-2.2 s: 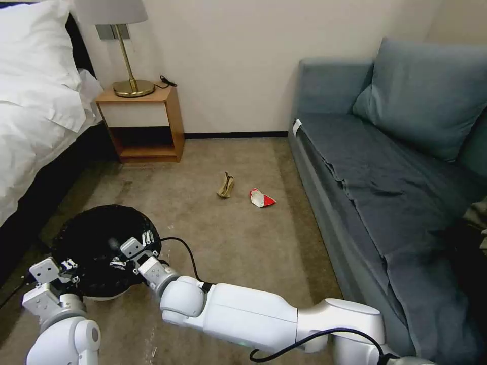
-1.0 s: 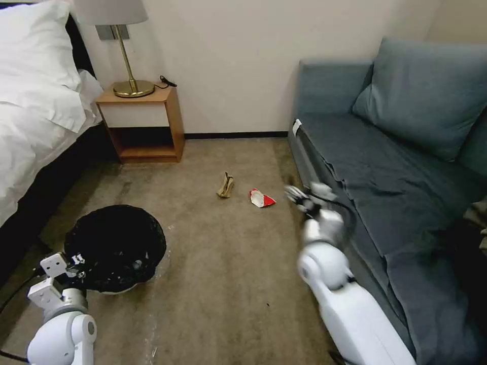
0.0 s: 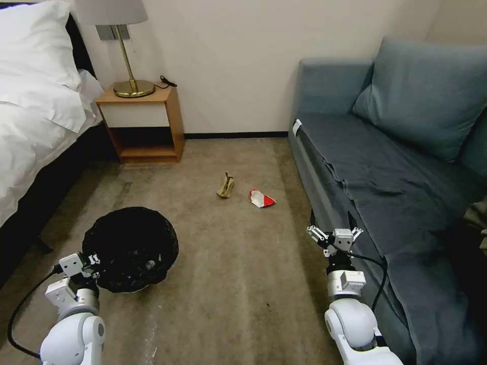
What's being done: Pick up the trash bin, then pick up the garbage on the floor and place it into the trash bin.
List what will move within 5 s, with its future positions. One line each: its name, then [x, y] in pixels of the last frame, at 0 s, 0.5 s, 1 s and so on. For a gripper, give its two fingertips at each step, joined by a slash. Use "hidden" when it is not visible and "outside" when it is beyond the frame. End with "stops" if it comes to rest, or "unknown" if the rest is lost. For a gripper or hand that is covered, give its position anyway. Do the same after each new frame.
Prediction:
red and white crumpled wrapper: [262, 198] [263, 202] [263, 206] [263, 211] [263, 217] [265, 225] [265, 233] [266, 244] [268, 255] [270, 267] [272, 278]
crumpled brown paper bag: [226, 186] [226, 189] [226, 193] [225, 197] [225, 204] [225, 210] [224, 218] [224, 228] [223, 238] [223, 248] [223, 259]
robot's right gripper: [349, 214]/[313, 213] [346, 214]/[312, 213] [345, 215]/[310, 213] [343, 216]/[309, 215] [340, 215]/[306, 214] [338, 216]/[304, 216] [334, 219]/[300, 219] [332, 220]/[299, 220] stops

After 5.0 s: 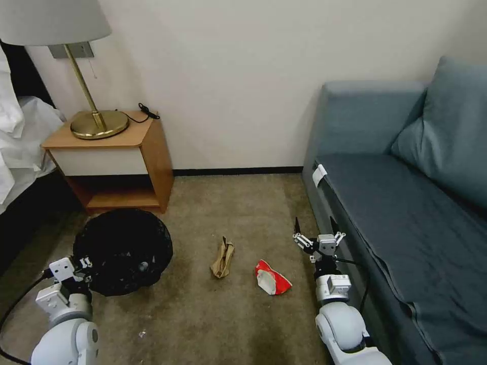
trash bin with black liner: [123, 252] [123, 253] [123, 252] [116, 256] [110, 261] [113, 258] [116, 256] [115, 256] [115, 255] [121, 255] [126, 255]
red and white crumpled wrapper: [272, 278] [272, 281] [272, 281] [272, 281] [272, 281] [272, 281] [272, 281] [270, 281] [269, 280] [212, 227] [155, 174]
robot's left gripper: [80, 253]/[82, 252] [80, 254]/[82, 253] [80, 253]/[82, 252] [74, 258]/[76, 257] [66, 263]/[68, 262] [74, 260]/[76, 259] [70, 259]/[72, 258] [72, 260]/[74, 259] [71, 259]/[73, 258] [81, 258]/[83, 257] [84, 256]/[86, 255]
robot's right gripper: [330, 219]/[296, 220] [326, 217]/[292, 220] [324, 215]/[290, 219] [263, 217]/[242, 237] [248, 240]/[232, 262] [268, 263]/[254, 283] [265, 272]/[254, 292] [272, 279]/[267, 287] [269, 282]/[269, 282] [238, 228]/[238, 229] [162, 180]/[162, 180]

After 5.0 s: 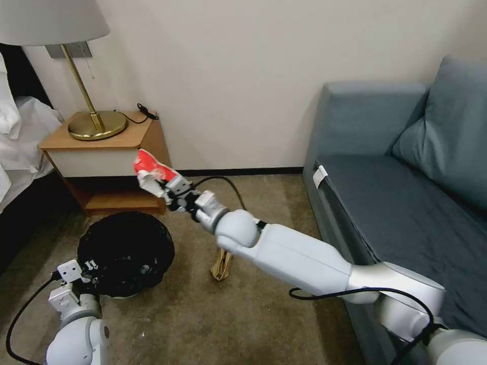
trash bin with black liner: [126, 255] [127, 255] [129, 254] [130, 254] [122, 254] [117, 256] [115, 258] [118, 256] [123, 254] stops
red and white crumpled wrapper: [155, 174] [125, 203] [120, 239] [132, 264] [126, 264] [122, 266] [120, 268] [122, 266] [125, 264] stops
robot's left gripper: [84, 256]/[86, 255] [84, 257]/[86, 256] [88, 255]/[90, 254] [89, 254]/[90, 253] [80, 256]/[82, 255] [71, 258]/[73, 257] [68, 264]/[70, 263] [75, 258]/[77, 257] [82, 254]/[83, 254] stops
robot's right gripper: [162, 180]/[162, 180] [127, 208]/[127, 208] [121, 246]/[120, 248] [126, 232]/[112, 249] [196, 186]/[171, 204] [215, 240]/[190, 252] [227, 243]/[203, 251] [237, 250]/[213, 256] [232, 257]/[209, 263] [237, 260]/[214, 267] [234, 261]/[212, 269]

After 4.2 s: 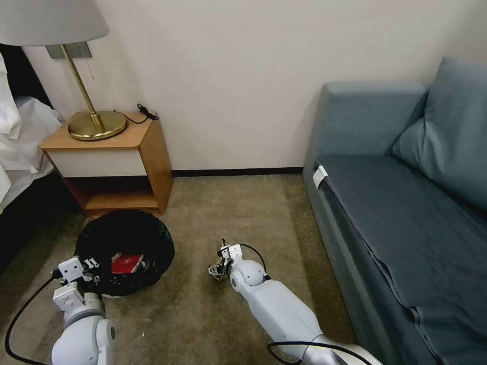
crumpled brown paper bag: [223, 261] [223, 261] [223, 261] [222, 259] [219, 256] [216, 252] [181, 233] [146, 214] [132, 224] [138, 252] [144, 261]
robot's right gripper: [233, 260]/[210, 267] [239, 260]/[217, 267] [232, 263]/[211, 271] [226, 268]/[215, 272] [221, 270]/[221, 270] [220, 262]/[220, 262] [191, 207]/[191, 207] [147, 205]/[147, 205] [141, 239]/[141, 239] [148, 238]/[135, 247] [225, 151]/[193, 158]

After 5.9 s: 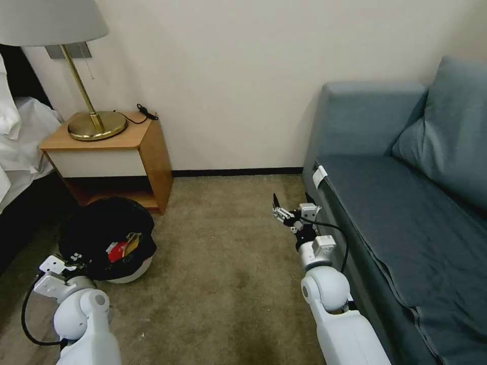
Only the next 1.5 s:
trash bin with black liner: [108, 240] [113, 249] stops
robot's left gripper: [72, 256]/[73, 254] [78, 263]/[79, 262] [71, 269]/[82, 255] [49, 251]/[80, 229]
robot's right gripper: [305, 195]/[274, 196] [301, 205]/[270, 207] [296, 209]/[265, 212] [300, 205]/[269, 208]

